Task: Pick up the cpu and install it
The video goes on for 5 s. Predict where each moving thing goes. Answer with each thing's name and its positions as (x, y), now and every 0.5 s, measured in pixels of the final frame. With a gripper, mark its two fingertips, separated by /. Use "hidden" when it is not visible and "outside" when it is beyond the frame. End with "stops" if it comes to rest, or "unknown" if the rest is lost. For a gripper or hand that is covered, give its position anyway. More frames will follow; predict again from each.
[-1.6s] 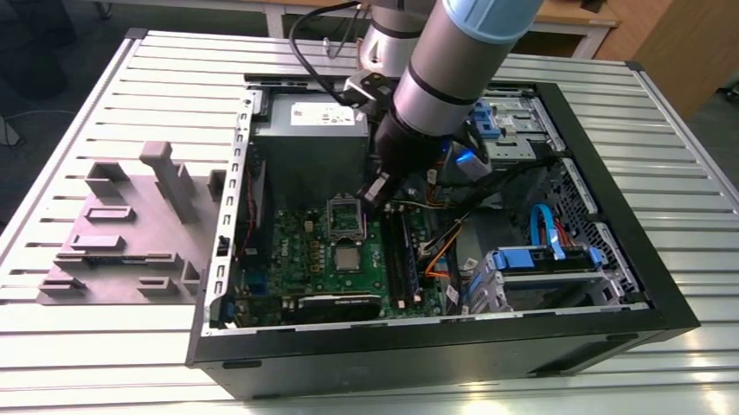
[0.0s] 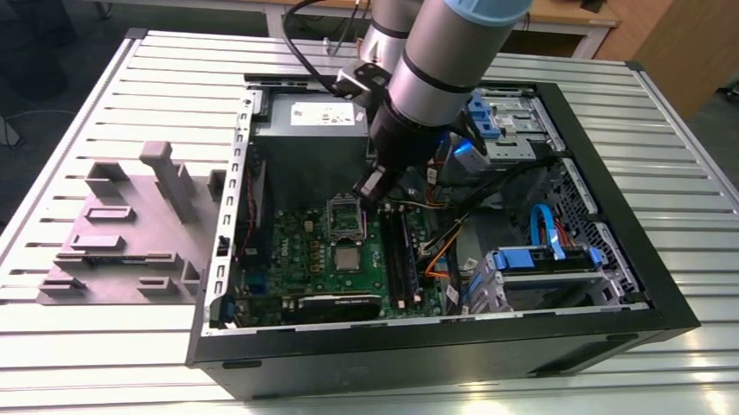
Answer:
gripper: (371, 214)/(371, 214) (374, 217)/(374, 217) (375, 224)/(375, 224) (378, 227)/(378, 227) (382, 228)/(382, 228) stops

